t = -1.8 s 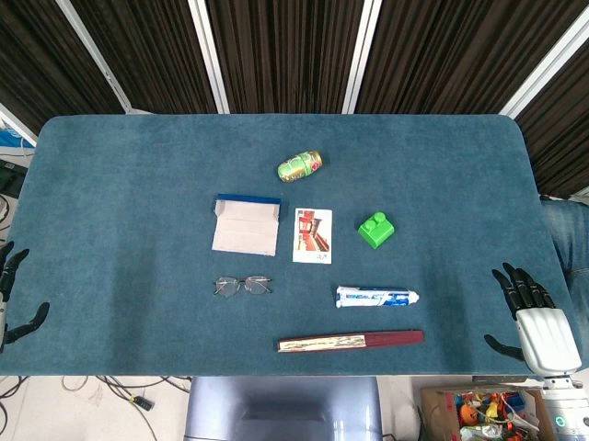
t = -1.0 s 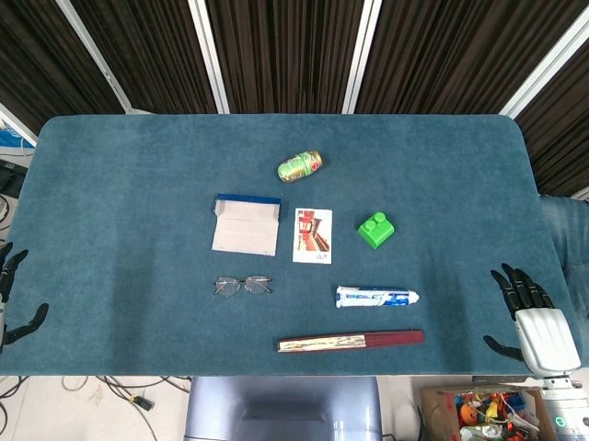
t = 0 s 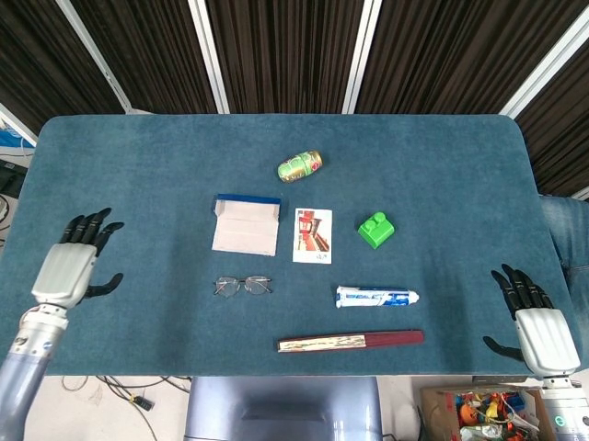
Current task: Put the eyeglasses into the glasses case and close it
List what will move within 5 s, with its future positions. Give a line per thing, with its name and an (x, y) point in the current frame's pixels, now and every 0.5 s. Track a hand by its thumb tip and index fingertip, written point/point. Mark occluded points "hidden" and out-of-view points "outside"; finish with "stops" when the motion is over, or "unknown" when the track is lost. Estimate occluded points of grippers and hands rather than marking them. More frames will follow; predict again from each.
wire-frame eyeglasses: (243, 286) (243, 286) (243, 286) (243, 286) (243, 286) (243, 286) (241, 285) (238, 284) (236, 277) (231, 257) (227, 232)
left robot hand: (121, 275)/(122, 224) (172, 281)/(178, 242) (212, 285)/(219, 256) (230, 285)/(235, 266) (239, 284)/(241, 273) (241, 284)/(242, 277) (240, 283)/(241, 277) (238, 281)/(239, 276) (235, 274)/(236, 269) (230, 254)/(231, 249) (225, 229)/(226, 224)

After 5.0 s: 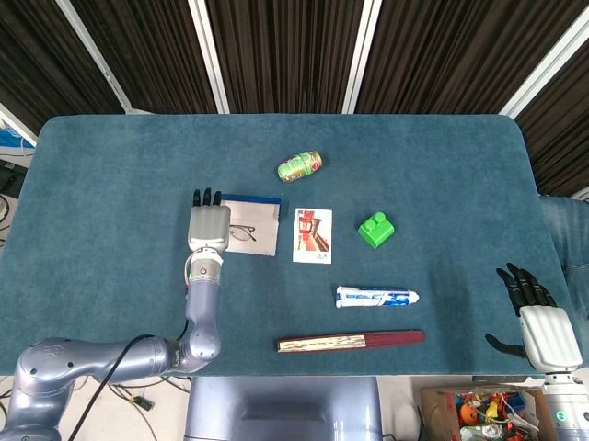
wire-frame eyeglasses: (227, 232) (236, 227) (239, 222) (242, 219) (244, 220) stops
left robot hand: (225, 229)/(226, 224) (234, 225)/(235, 220) (238, 221)/(239, 215) (241, 218)/(242, 213) (243, 219)/(244, 214) (246, 221)/(246, 215) (247, 224)/(248, 214) (249, 227)/(252, 202) (246, 230)/(251, 197) (234, 243)/(241, 204) (230, 254)/(236, 215)

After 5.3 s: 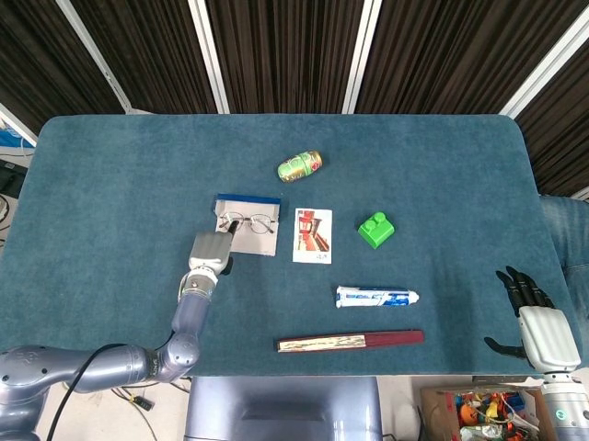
left robot hand: (231, 258)/(237, 221) (238, 258)/(244, 220) (241, 257)/(247, 219) (238, 256)/(245, 217) (237, 256)/(244, 217) (235, 255)/(243, 217) (234, 255)/(241, 216) (234, 254)/(240, 216) (234, 253)/(241, 214) stops

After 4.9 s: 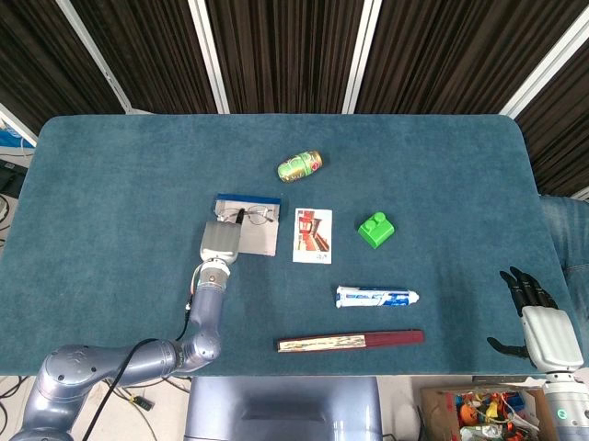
left robot hand: (236, 248)/(242, 209) (233, 250)/(241, 212) (232, 252)/(240, 213) (234, 248)/(241, 210) (235, 246)/(243, 207) (235, 242)/(242, 204) (238, 243)/(246, 203) (238, 257)/(249, 213) (234, 266)/(247, 221) (235, 262)/(250, 222) (237, 258)/(252, 222)

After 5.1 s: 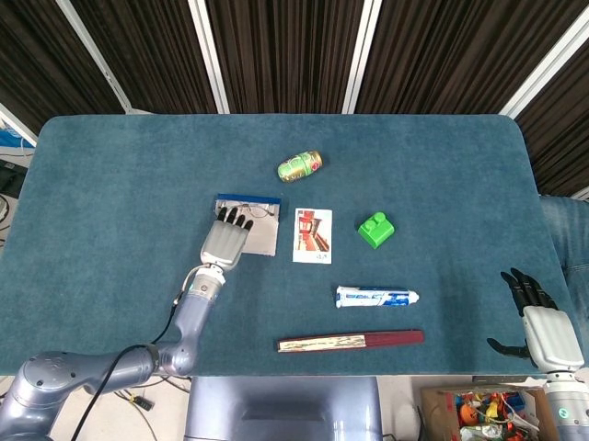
wire-frame eyeglasses: (246, 210) (246, 210) (246, 209) (248, 203) (250, 199) (250, 198) (250, 198) (251, 198) (247, 205) (239, 220) (242, 220)
blue folding glasses case: (247, 225) (247, 225) (247, 224) (248, 216) (250, 208) (250, 203) (251, 202) (251, 203) (248, 210) (240, 225) (244, 222)
left robot hand: (237, 257)/(252, 221) (238, 256)/(253, 221) (240, 252)/(255, 221) (240, 245)/(254, 217) (244, 231)/(255, 208) (246, 223)/(255, 203) (245, 220)/(254, 203) (242, 220)/(251, 203) (235, 225)/(242, 209) (224, 239)/(229, 221) (233, 234)/(241, 218)

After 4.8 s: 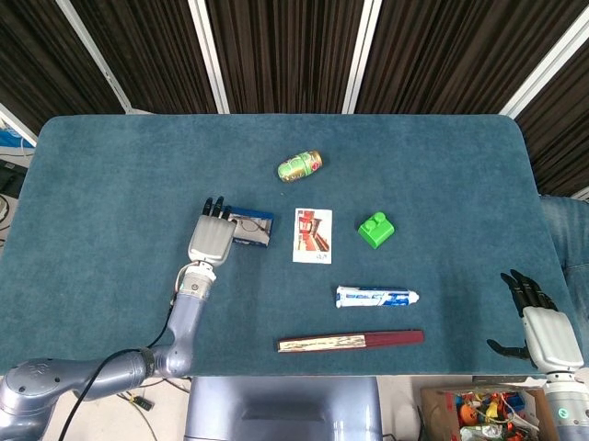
blue folding glasses case: (241, 224) (247, 220) (248, 220) (251, 219) (252, 217) stops
left robot hand: (229, 239)/(236, 221) (238, 228)/(246, 212) (239, 221)/(246, 198) (242, 218)/(250, 195) (244, 215)/(250, 191) (243, 212)/(250, 188) (246, 211)/(254, 183) (248, 212)/(261, 177) (248, 214)/(263, 188) (248, 216)/(260, 196) (248, 216)/(258, 198)

